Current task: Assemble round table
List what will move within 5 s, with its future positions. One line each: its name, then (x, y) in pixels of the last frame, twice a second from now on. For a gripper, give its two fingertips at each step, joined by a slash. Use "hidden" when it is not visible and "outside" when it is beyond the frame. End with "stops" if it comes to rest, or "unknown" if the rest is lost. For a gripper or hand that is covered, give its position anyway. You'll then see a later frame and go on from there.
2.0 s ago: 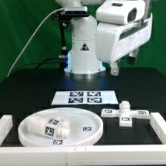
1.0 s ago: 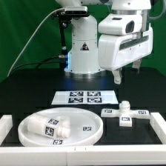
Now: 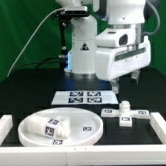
white cross-shaped table base: (125, 114) (125, 114) (125, 114) (123, 107) (122, 100) (126, 98) (130, 100) stops
gripper: (118, 93)/(132, 86) (116, 109)/(131, 102) (118, 112)/(133, 104) (123, 109)/(128, 107) (123, 91)/(127, 89) (124, 92)/(129, 90) (131, 95)/(135, 93) (121, 93)/(130, 88) (109, 84)/(123, 78) (95, 82)/(109, 75) (94, 83)/(107, 75)

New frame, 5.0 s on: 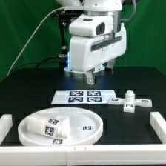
white cylindrical table leg: (48, 127) (48, 127) (48, 127) (48, 127) (48, 127) (49, 125) (48, 107) (48, 98) (48, 89) (45, 87) (40, 91)
white round tabletop: (61, 128) (61, 128) (61, 128) (61, 128) (61, 128) (63, 126) stops
gripper: (94, 83)/(107, 75) (64, 94)/(75, 85) (62, 97)/(72, 87) (34, 120)/(45, 107) (36, 131)/(46, 116) (36, 131)/(42, 121) (34, 114)/(40, 105) (40, 98)/(44, 91) (43, 95)/(40, 88) (39, 91)/(32, 85) (37, 93)/(24, 90)

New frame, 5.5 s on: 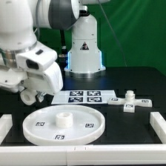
white cylindrical table leg: (35, 95) (33, 105) (35, 103) stops
gripper: (36, 100)/(24, 96) (34, 110)/(22, 106) (33, 110)/(22, 106) (35, 109)/(18, 102) (38, 94)/(22, 86) (57, 95)/(44, 85) (57, 97)/(46, 86) (66, 115)/(58, 99) (63, 117)/(55, 101) (56, 121)/(49, 107) (66, 130)/(58, 115)

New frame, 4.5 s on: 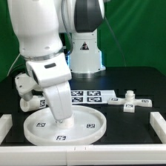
white round tabletop: (65, 126) (65, 127) (64, 125) (69, 125) (91, 126) (91, 128) (101, 128) (109, 130) (114, 132) stops
gripper: (56, 121)/(49, 107) (66, 130)/(58, 115) (64, 127)/(59, 117) (69, 126)/(67, 115) (88, 130)/(89, 119) (88, 132)/(88, 120) (98, 132)/(100, 120) (110, 132)/(112, 120) (109, 134)/(112, 118) (106, 124)/(112, 107) (121, 107)/(130, 92)

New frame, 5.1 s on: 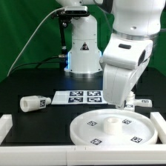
gripper: (122, 107)/(131, 92) (89, 101)/(104, 88) (82, 101)/(97, 88) (58, 98)/(78, 87) (54, 96)/(76, 88) (41, 94)/(67, 88) (26, 90)/(51, 89) (25, 91)/(48, 92) (13, 88)/(35, 88) (14, 92)/(35, 92) (16, 96)/(35, 97)

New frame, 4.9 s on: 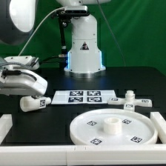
white cylindrical table leg: (35, 103) (35, 103) (35, 103) (34, 103) (41, 98) (54, 87) (72, 79) (79, 80) (96, 85) (114, 89) (120, 91)
gripper: (15, 96)/(34, 97) (17, 102)/(35, 103) (19, 103)/(37, 104) (22, 103)/(36, 104) (30, 99)/(42, 100) (39, 90)/(53, 89) (63, 76)/(79, 75) (64, 75)/(81, 74) (95, 69)/(114, 68) (103, 74)/(122, 73) (110, 81)/(129, 80)

